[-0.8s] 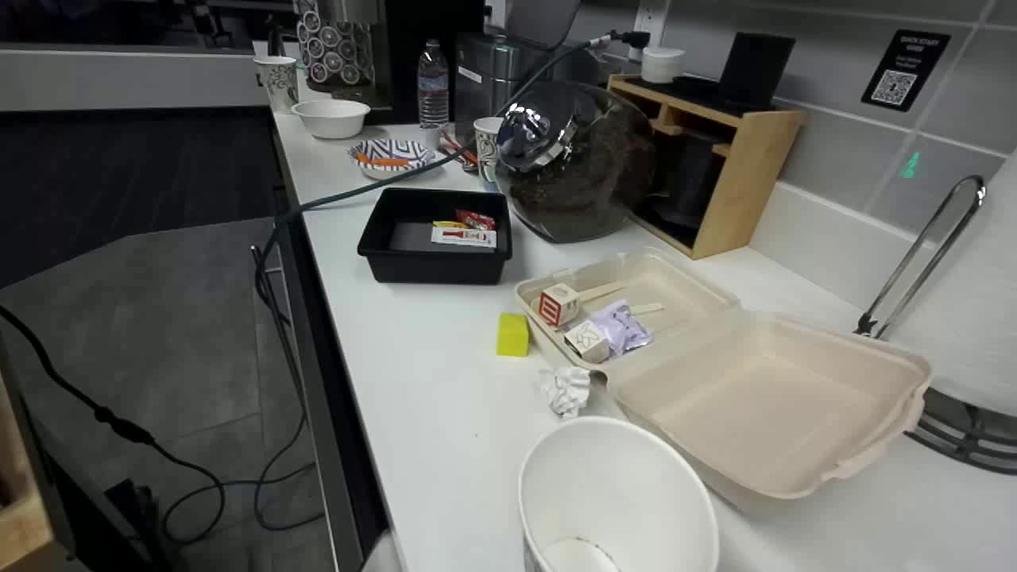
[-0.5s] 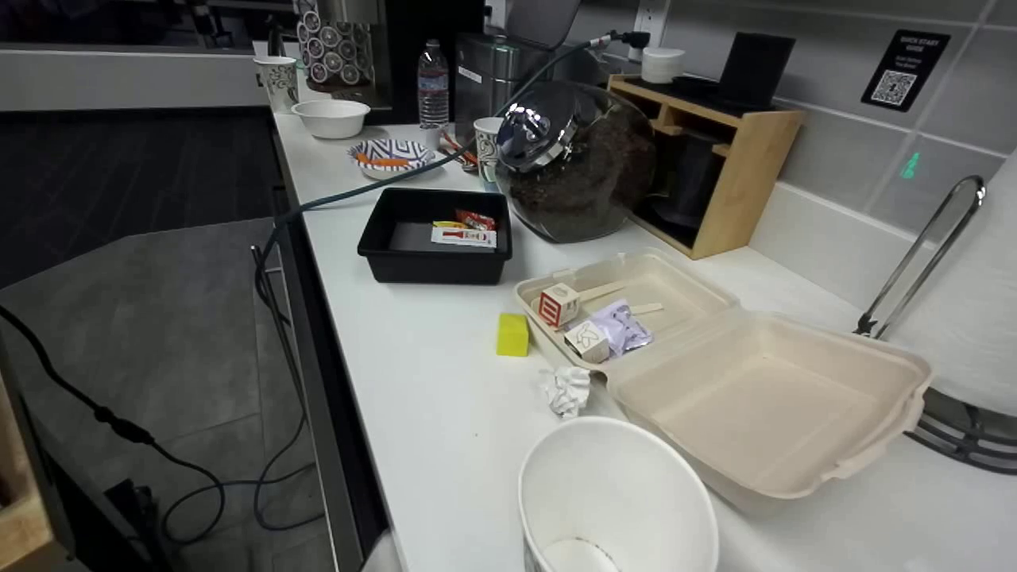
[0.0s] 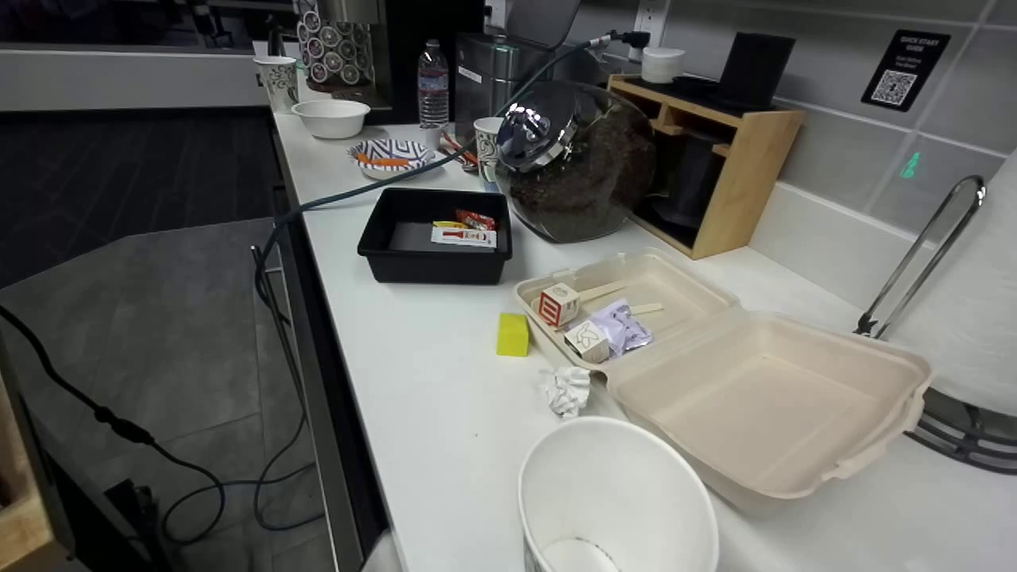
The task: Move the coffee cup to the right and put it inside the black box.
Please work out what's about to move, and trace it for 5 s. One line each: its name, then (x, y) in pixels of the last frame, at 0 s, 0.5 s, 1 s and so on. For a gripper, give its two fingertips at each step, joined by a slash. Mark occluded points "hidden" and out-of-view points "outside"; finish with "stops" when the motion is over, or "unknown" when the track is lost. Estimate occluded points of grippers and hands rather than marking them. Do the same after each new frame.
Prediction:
patterned paper coffee cup: (278, 84) (278, 84) (278, 84) (278, 84) (278, 84) (278, 84) (278, 84) (278, 84) (278, 84) (276, 77) (253, 60)
gripper: (208, 32)/(178, 24) (249, 19)/(236, 7) (278, 19)/(268, 4) (270, 21)/(258, 3) (272, 46)/(260, 26) (275, 54)/(262, 32) (269, 71)/(263, 52) (283, 76)/(285, 58) (279, 75)/(279, 66) (278, 71)/(278, 71) (262, 46)/(261, 45)

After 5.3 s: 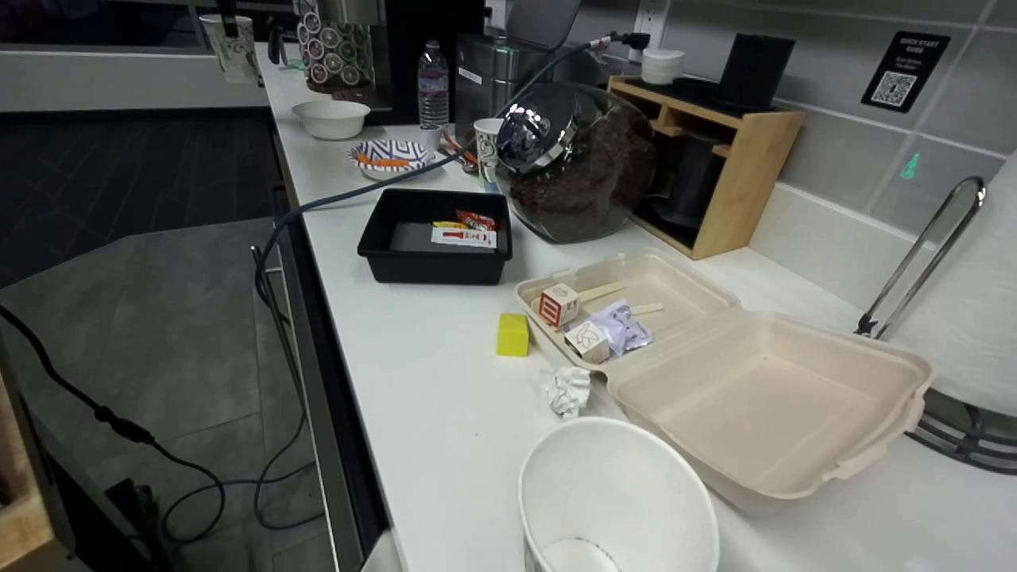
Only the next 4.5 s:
patterned paper coffee cup: (232, 49) (228, 65) (250, 86) (283, 110) (317, 133) (363, 152) (415, 169) (463, 186) (479, 216) (483, 224)
black plastic box: (435, 235) (435, 235) (435, 235) (435, 235) (435, 235) (445, 239) (459, 244) (472, 249) stops
gripper: (235, 34)/(235, 33) (216, 49)/(217, 49) (222, 51)/(223, 51) (254, 103)/(256, 103) (276, 102)/(278, 102) (333, 153)/(337, 153) (372, 119)/(376, 119) (426, 155)/(430, 155) (454, 200)/(461, 199) (434, 147)/(490, 144)

